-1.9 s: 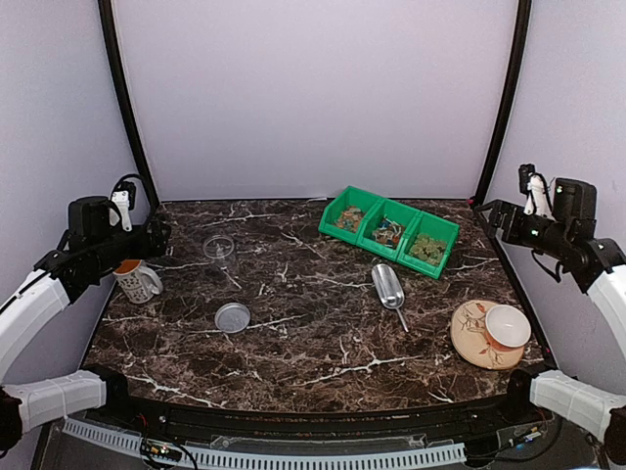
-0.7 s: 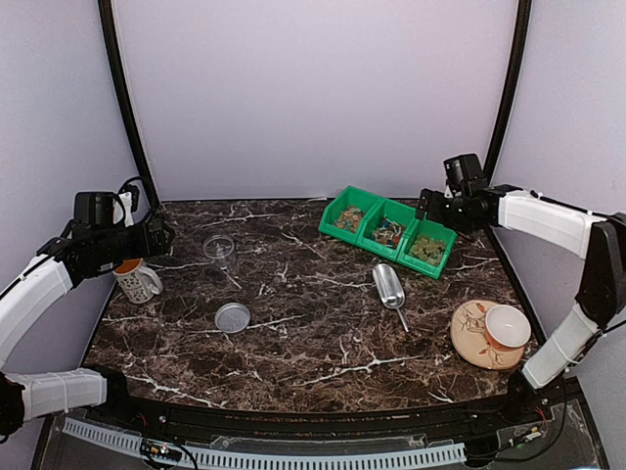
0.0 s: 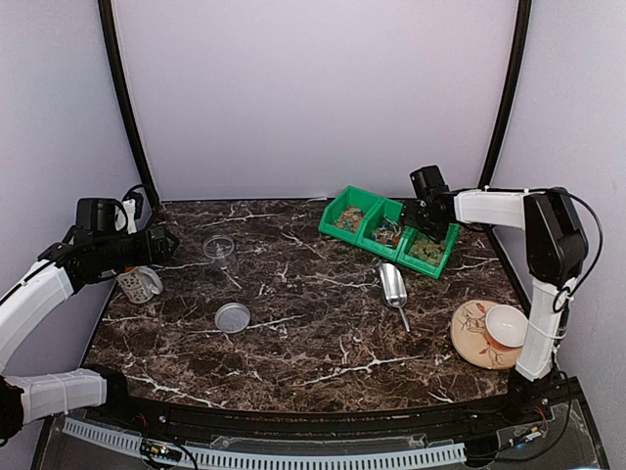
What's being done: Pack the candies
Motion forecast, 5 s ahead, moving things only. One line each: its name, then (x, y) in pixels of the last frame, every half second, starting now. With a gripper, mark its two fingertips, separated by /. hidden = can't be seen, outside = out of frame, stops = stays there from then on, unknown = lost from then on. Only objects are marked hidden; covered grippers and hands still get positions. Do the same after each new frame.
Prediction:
green three-compartment candy bin: (388, 231) (388, 231) (384, 232) (368, 230) (352, 228) (334, 230) (314, 238) stops
robot's left gripper: (147, 247)/(179, 242) (148, 248)/(179, 242) (148, 248)/(179, 242) (148, 248)/(179, 242) (148, 248)/(179, 242) (150, 249)/(180, 243) (152, 250)/(182, 245) (156, 256)/(186, 250) (173, 227)/(205, 222) (190, 234)/(219, 234) (203, 246)/(216, 247)
robot's right gripper: (405, 218)/(432, 228) (402, 220)/(420, 228) (403, 224)/(412, 227) (388, 222)/(396, 224) (369, 218)/(377, 219) (348, 218)/(356, 219) (325, 226)/(334, 224) (321, 228)/(352, 220) (370, 211)/(406, 201) (406, 226)/(443, 216) (423, 235)/(461, 225)

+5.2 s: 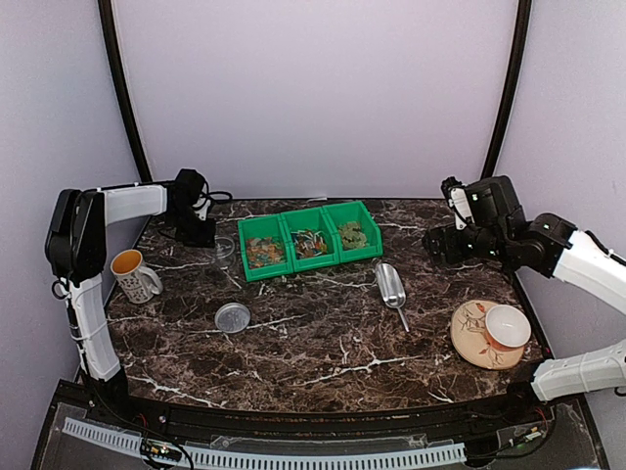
clear plastic jar: (221, 255) (221, 255) (219, 248) (233, 247) (283, 278) (331, 313) (333, 317) (334, 319) (334, 312) (336, 295) (336, 291)
robot's left gripper: (205, 246)/(214, 247) (207, 247)/(209, 248) (205, 247)/(205, 247) (211, 237)/(212, 237) (270, 267)/(271, 267) (317, 297)/(318, 297) (322, 302)/(324, 303) (319, 297)/(328, 303) (322, 289)/(332, 298) (313, 264)/(334, 278) (311, 243)/(340, 260)
robot's right gripper: (423, 241)/(461, 230) (423, 241)/(461, 231) (422, 242)/(460, 232) (420, 243)/(457, 233) (418, 254)/(455, 247) (414, 267)/(451, 262) (412, 269)/(449, 264) (411, 275)/(447, 270) (410, 276)/(446, 271) (407, 282)/(442, 277) (397, 305)/(431, 298)

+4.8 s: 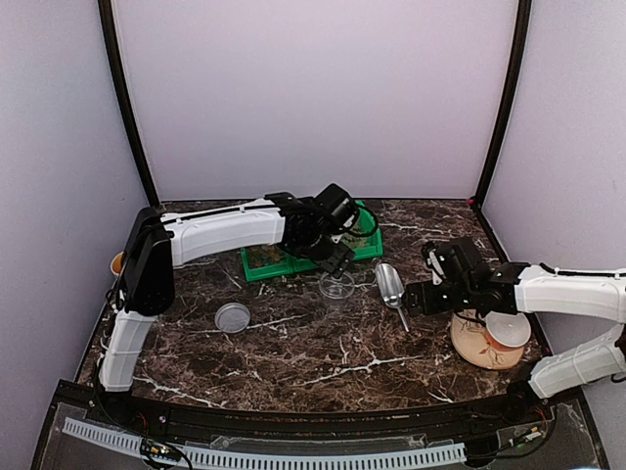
metal scoop: (393, 293) (393, 293) (392, 293) (389, 292) (392, 273) (371, 278) (351, 285) (345, 291) (340, 297) (334, 303) (338, 303)
robot's left gripper: (316, 250)/(343, 267) (283, 241)/(317, 258) (245, 248)/(285, 265) (242, 256)/(282, 272) (250, 259)/(289, 274) (276, 266)/(311, 279) (293, 272)/(322, 283) (301, 280)/(322, 288) (315, 287)/(317, 288) (315, 291)/(316, 292) (311, 289)/(312, 290)
robot's right gripper: (403, 299)/(437, 292) (390, 322)/(421, 313) (390, 323)/(410, 317) (396, 317)/(399, 316) (401, 297)/(403, 297) (398, 284)/(400, 283) (375, 310)/(376, 308) (365, 313)/(366, 311) (363, 317)/(365, 315) (356, 321)/(368, 304) (369, 321)/(380, 303)

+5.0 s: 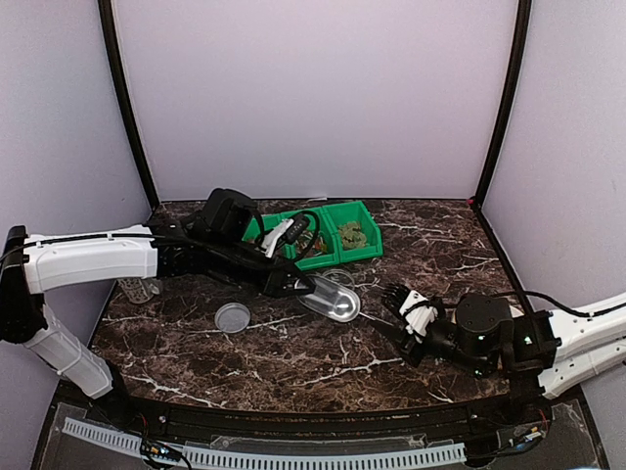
green three-compartment candy bin: (310, 240) (310, 240) (310, 240) (310, 240) (310, 240) (310, 240) (310, 240) (310, 240) (309, 239) (304, 235) (281, 240)
metal scoop: (338, 303) (342, 304) (343, 304) (343, 304) (348, 296) (363, 281) (378, 280) (376, 281) (367, 280) (362, 284) (343, 272)
robot's left gripper: (312, 289)/(312, 289) (316, 290)/(316, 290) (318, 291)/(319, 291) (318, 293)/(319, 293) (299, 268)/(315, 272) (257, 201)/(286, 200) (239, 212)/(266, 216) (236, 217)/(256, 221) (248, 224)/(257, 226) (247, 233)/(253, 234) (224, 259)/(228, 260)
robot's right gripper: (370, 321)/(381, 304) (363, 329)/(369, 318) (364, 319)/(368, 313) (363, 322)/(364, 319) (369, 312)/(371, 310) (381, 299)/(383, 297) (392, 298)/(394, 296) (389, 299)/(391, 297) (381, 298)/(383, 296) (377, 300)/(379, 298) (353, 289)/(355, 288)

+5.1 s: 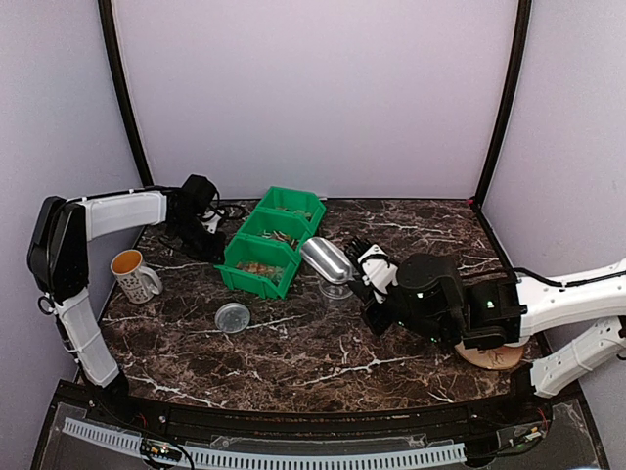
green three-compartment candy bin: (273, 242) (273, 242) (273, 242) (275, 243) (275, 246) (276, 252) (276, 251) (273, 250) (268, 255) (264, 260) (260, 263)
metal scoop: (335, 266) (322, 261) (315, 261) (312, 264) (311, 271) (309, 268) (309, 256) (307, 255) (301, 263) (294, 274) (288, 284)
robot's left gripper: (216, 261)/(222, 262) (216, 255)/(232, 257) (230, 261)/(237, 262) (239, 256)/(243, 257) (240, 260)/(243, 260) (242, 273)/(245, 273) (245, 281)/(247, 280) (251, 278)/(253, 276) (233, 279)/(236, 278) (230, 282)/(232, 282) (228, 280)/(230, 280)
robot's right gripper: (350, 283)/(352, 281) (339, 278)/(341, 275) (330, 271)/(331, 269) (327, 272)/(328, 270) (326, 277)/(328, 275) (324, 277)/(326, 274) (326, 256)/(328, 254) (328, 262)/(329, 260) (324, 261)/(325, 258) (309, 278)/(310, 276) (302, 281)/(303, 278)

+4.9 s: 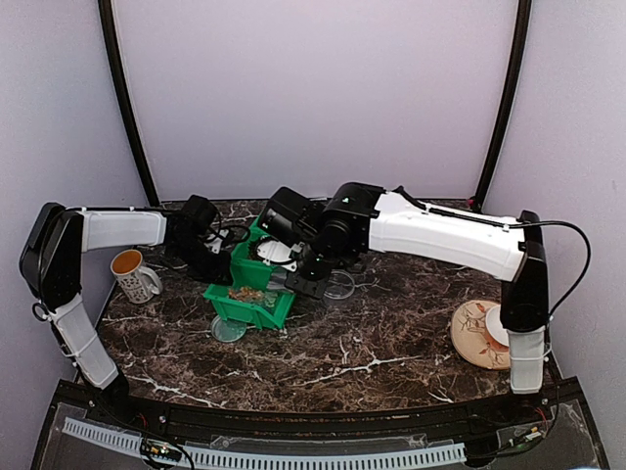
green three-compartment candy bin: (260, 264) (257, 261) (255, 259) (255, 260) (259, 263) (262, 267) (264, 271) (263, 270) (266, 274) (268, 276) (272, 277)
metal scoop: (288, 284) (287, 279) (285, 273) (286, 269) (290, 268) (285, 292) (275, 302) (263, 299) (254, 307) (258, 309) (266, 311)
round metal lid: (228, 326) (228, 327) (228, 328) (228, 330) (230, 333) (231, 338) (230, 342) stops
robot's left gripper: (229, 282)/(231, 282) (213, 262)/(215, 262) (213, 272)/(215, 272) (217, 273)/(219, 273) (226, 280)/(229, 280) (230, 285)/(232, 285) (232, 287)/(234, 288) (229, 280)/(231, 280) (230, 288)/(233, 288) (230, 288)/(233, 289) (235, 290)/(237, 290)
robot's right gripper: (302, 280)/(303, 278) (300, 281)/(301, 278) (302, 271)/(303, 269) (304, 272)/(305, 270) (307, 266)/(308, 264) (305, 289)/(305, 287) (301, 299)/(302, 296) (283, 299)/(284, 296) (261, 311)/(262, 309) (266, 317)/(267, 315) (279, 315)/(280, 313)

